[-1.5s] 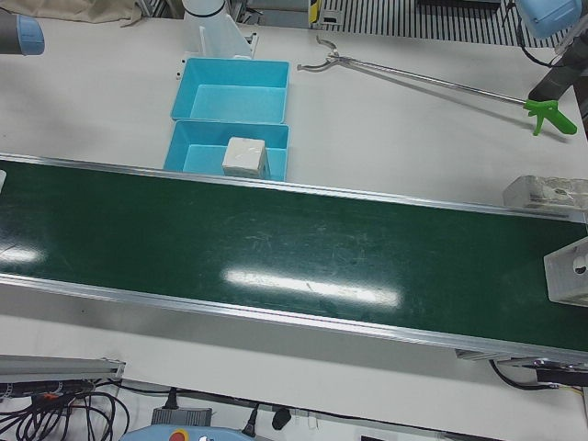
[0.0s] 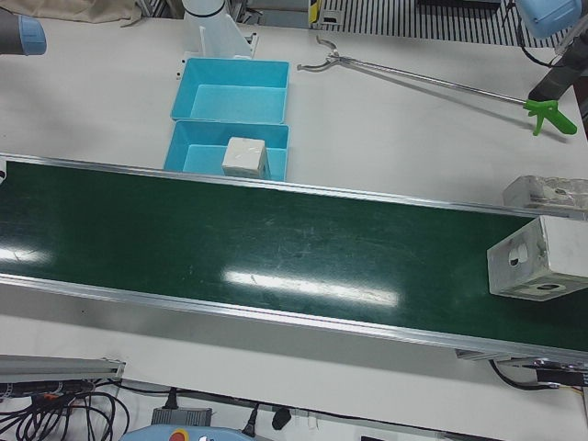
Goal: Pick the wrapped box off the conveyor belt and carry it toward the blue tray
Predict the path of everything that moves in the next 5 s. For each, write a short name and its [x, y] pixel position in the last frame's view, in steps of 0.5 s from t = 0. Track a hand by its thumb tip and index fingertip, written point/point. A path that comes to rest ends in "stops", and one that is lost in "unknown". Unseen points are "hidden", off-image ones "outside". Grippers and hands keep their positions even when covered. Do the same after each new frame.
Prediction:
large plastic-wrapped white box: [542, 258] [526, 256] [510, 254] [493, 252] [474, 250] [453, 247] [433, 245] [417, 243] [401, 241] [383, 239] [365, 236]

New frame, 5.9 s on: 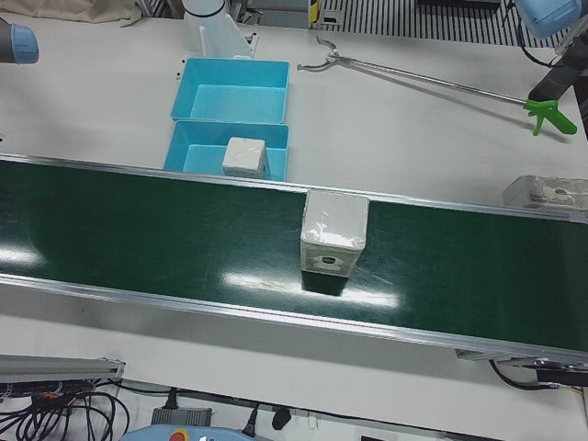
large plastic-wrapped white box: [334, 232] [313, 230] [292, 228] [271, 226] [250, 223] [236, 222] [222, 221] [204, 218] [186, 216] [169, 214] [153, 213]
five-fingered robot hand: outside outside outside [13, 147]/[0, 249] [7, 130]/[0, 235] [9, 129]/[0, 233] [11, 128]/[0, 232] [13, 129]/[0, 233] [17, 131]/[2, 236] [22, 134]/[7, 240] [27, 137]/[12, 244]

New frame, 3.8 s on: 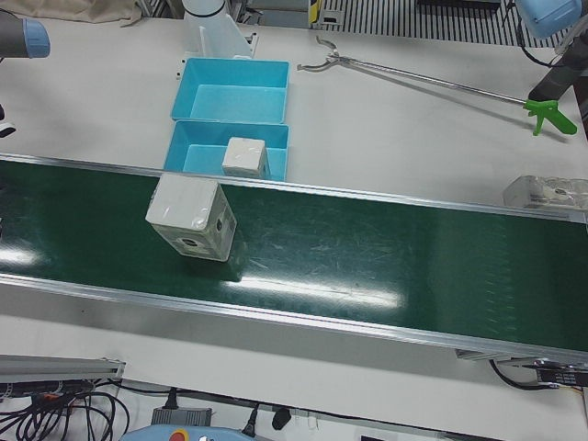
large plastic-wrapped white box: [192, 217] [175, 215] [159, 213] [142, 211] [128, 209] [112, 207] [96, 205] [79, 204] [63, 202] [47, 200] [32, 198]
five-fingered robot hand: [15, 130]/[0, 234] [20, 133]/[5, 238] [25, 136]/[10, 242] [30, 139]/[16, 246] [18, 142]/[3, 246] [13, 138]/[0, 242] [9, 132]/[0, 237] [8, 129]/[1, 235] [25, 143]/[6, 246] [39, 155]/[12, 252] [35, 161]/[18, 235]

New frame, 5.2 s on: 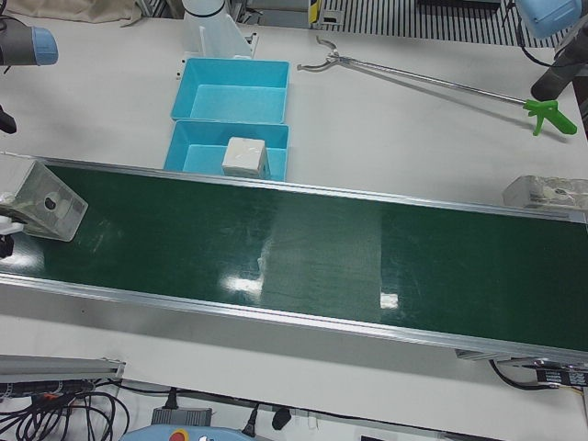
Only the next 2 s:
large plastic-wrapped white box: [25, 197] [54, 170] [84, 143] [114, 119] [150, 107]
five-fingered robot hand: [33, 164]/[21, 227] [58, 141]/[55, 195] [83, 118]/[88, 164] [110, 98]/[123, 135] [145, 88]/[160, 120]

